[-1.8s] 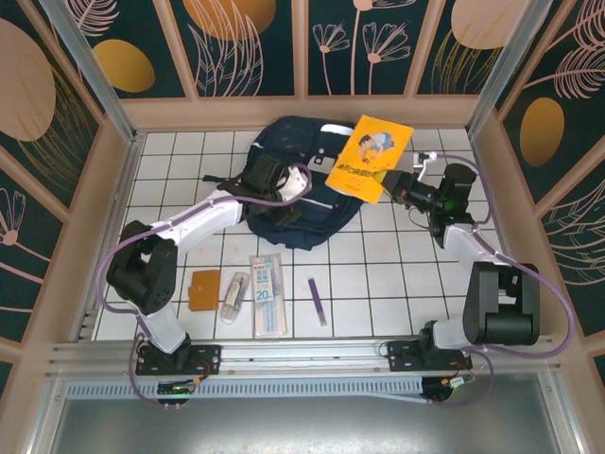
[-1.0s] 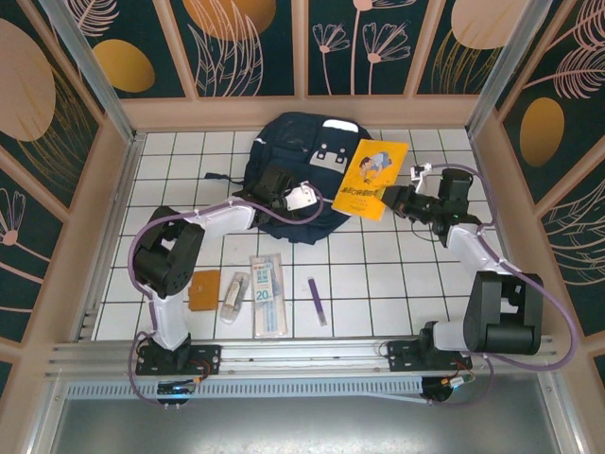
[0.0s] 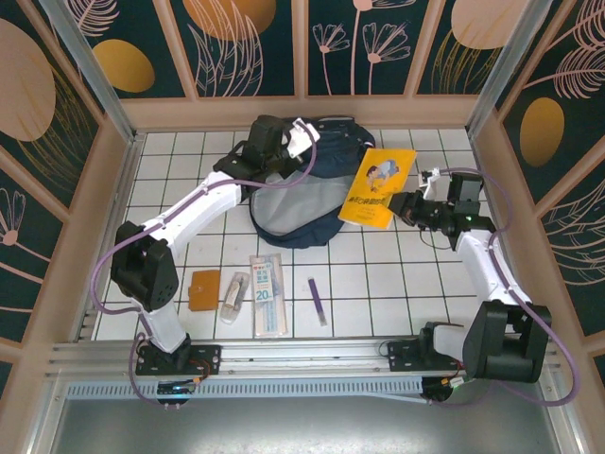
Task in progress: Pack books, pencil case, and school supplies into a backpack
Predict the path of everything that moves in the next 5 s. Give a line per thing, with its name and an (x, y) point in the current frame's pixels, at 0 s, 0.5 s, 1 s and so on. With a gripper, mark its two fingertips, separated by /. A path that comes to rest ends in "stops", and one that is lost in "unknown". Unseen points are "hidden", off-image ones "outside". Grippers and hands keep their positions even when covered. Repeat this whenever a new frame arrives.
navy blue backpack: (310, 181) (316, 185) (322, 188) (325, 191) (328, 193) (328, 191) (328, 190) (327, 191) (327, 191) (329, 188) (338, 186)
yellow book: (377, 187) (348, 189) (319, 192) (316, 191) (319, 190) (323, 184) (320, 177) hidden hidden hidden hidden
left gripper: (301, 165)/(304, 161) (309, 162)/(313, 158) (318, 159)/(322, 155) (321, 160)/(325, 155) (323, 161)/(327, 157) (323, 161)/(326, 156) (322, 165)/(327, 159) (300, 166)/(304, 151) (277, 172)/(281, 148) (277, 197)/(277, 173) (291, 207)/(287, 185)
right gripper: (384, 201)/(386, 204) (355, 198)/(357, 202) (326, 196)/(328, 200) (314, 214)/(318, 219) (306, 236)/(312, 243) (310, 221)/(318, 236) (324, 203)/(329, 215) (331, 211)/(340, 209) (337, 220)/(350, 207) (351, 208)/(357, 195) (369, 190)/(373, 178)

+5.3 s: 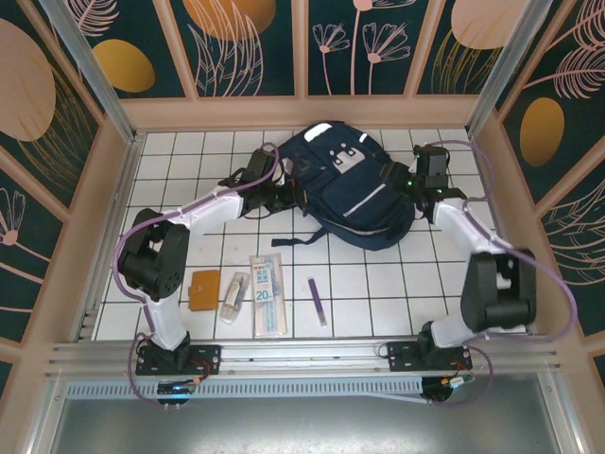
left gripper: (304, 208)/(299, 186) (312, 199)/(305, 183) (320, 199)/(315, 190) (319, 199)/(315, 190) (323, 199)/(318, 189) (323, 203)/(319, 192) (321, 206)/(317, 196) (320, 208)/(316, 198) (319, 210)/(314, 201) (305, 210)/(309, 198) (299, 212)/(306, 200)
right gripper: (382, 177)/(387, 166) (306, 238)/(306, 226) (319, 220)/(319, 206) (319, 218)/(319, 206) (325, 214)/(325, 203) (325, 213)/(325, 201) (322, 213)/(322, 203) (320, 216)/(321, 207) (321, 218)/(324, 210) (330, 215)/(335, 208) (333, 211)/(341, 201)

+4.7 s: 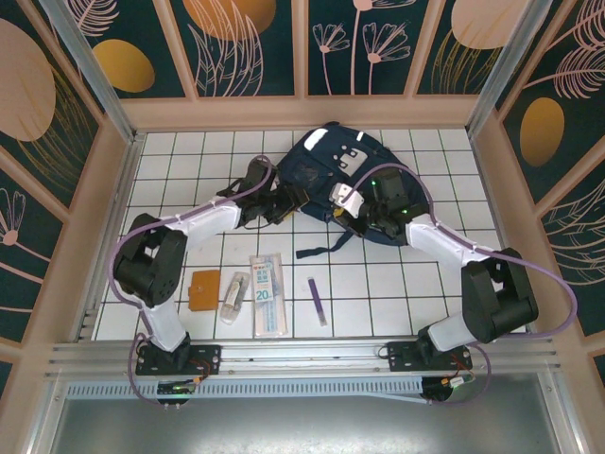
navy blue backpack: (351, 184) (353, 185) (357, 184) (360, 184) (361, 184) (361, 184) (352, 183) (341, 181) (333, 178) (323, 179) (317, 181)
left gripper: (297, 211)/(307, 196) (301, 212)/(304, 203) (306, 207)/(306, 198) (310, 203)/(308, 194) (313, 201)/(310, 192) (316, 201)/(310, 189) (303, 197)/(298, 185) (290, 189)/(285, 179) (282, 180)/(279, 172) (282, 197)/(278, 185) (284, 211)/(281, 200)
right gripper: (334, 215)/(339, 207) (333, 208)/(342, 198) (324, 216)/(329, 206) (318, 222)/(320, 212) (321, 222)/(323, 212) (331, 222)/(332, 212) (350, 225)/(351, 214) (355, 232)/(356, 220) (349, 238)/(350, 227) (320, 233)/(322, 224) (309, 233)/(312, 225)

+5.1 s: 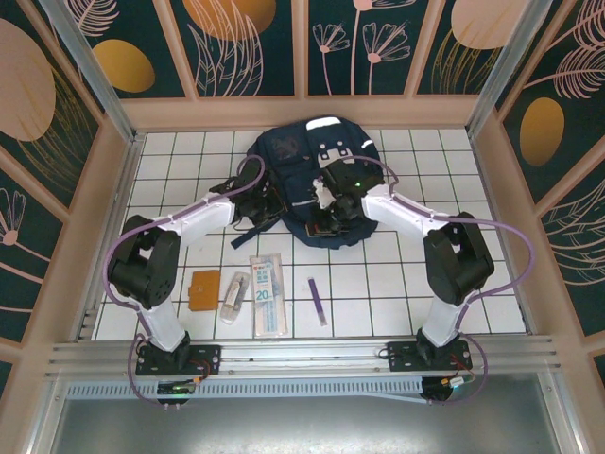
navy blue backpack: (316, 182) (313, 179) (306, 183) (304, 184) (301, 185) (301, 183) (295, 186) stops
left gripper: (285, 213)/(282, 203) (268, 208)/(266, 194) (278, 209)/(273, 191) (271, 220)/(271, 207) (258, 225)/(257, 213) (251, 225)/(248, 211) (239, 227)/(237, 213) (258, 240)/(265, 227) (285, 254)/(302, 243) (282, 243)/(297, 233) (285, 234)/(300, 222)
right gripper: (308, 234)/(311, 225) (348, 233)/(350, 224) (302, 230)/(301, 220) (294, 231)/(293, 222) (323, 230)/(324, 221) (353, 216)/(355, 206) (370, 207)/(373, 190) (370, 203)/(373, 184) (367, 200)/(370, 181) (340, 229)/(339, 212) (334, 236)/(332, 219)

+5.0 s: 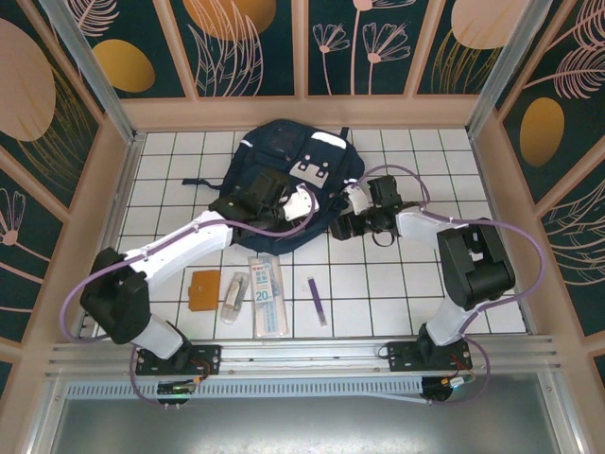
navy blue backpack: (290, 185) (289, 182) (288, 182) (288, 184) (288, 185) (289, 186) (289, 189) (289, 192) (288, 196) (290, 201) (301, 201)
left gripper: (285, 234)/(300, 222) (286, 235)/(294, 228) (284, 233)/(289, 228) (279, 224)/(283, 220) (276, 227)/(281, 222) (275, 228)/(280, 223) (274, 229)/(279, 224) (273, 231)/(277, 226) (271, 234)/(275, 229) (266, 243)/(269, 237) (273, 244)/(274, 228)
right gripper: (334, 236)/(332, 219) (337, 237)/(335, 222) (337, 234)/(336, 221) (330, 227)/(333, 215) (328, 224)/(331, 213) (328, 211)/(333, 203) (325, 215)/(332, 206) (321, 224)/(330, 212) (320, 230)/(329, 217) (331, 225)/(337, 218) (357, 220)/(361, 213)

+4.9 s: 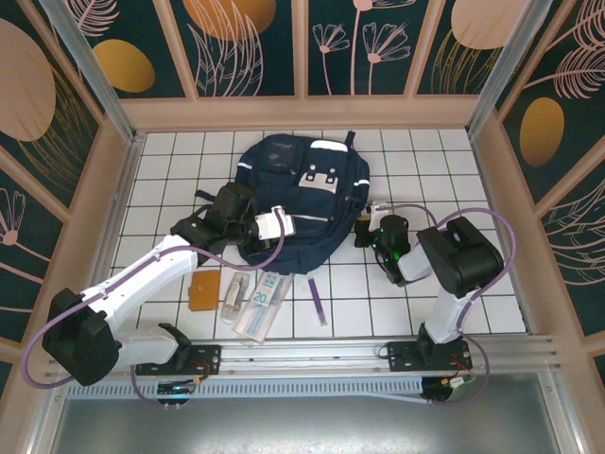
left gripper: (267, 248)/(269, 235) (297, 230)/(293, 200) (300, 238)/(298, 204) (297, 244)/(297, 210) (293, 244)/(294, 214) (291, 237)/(292, 216) (289, 231)/(290, 219) (287, 229)/(288, 222) stops
right gripper: (356, 222)/(360, 215) (359, 213)/(364, 204) (369, 195)/(373, 186) (360, 193)/(364, 183) (355, 198)/(358, 188) (353, 200)/(357, 190) (352, 202)/(356, 193) (352, 203)/(356, 195) (354, 203)/(356, 196) (354, 206)/(356, 199) (354, 209)/(356, 202)

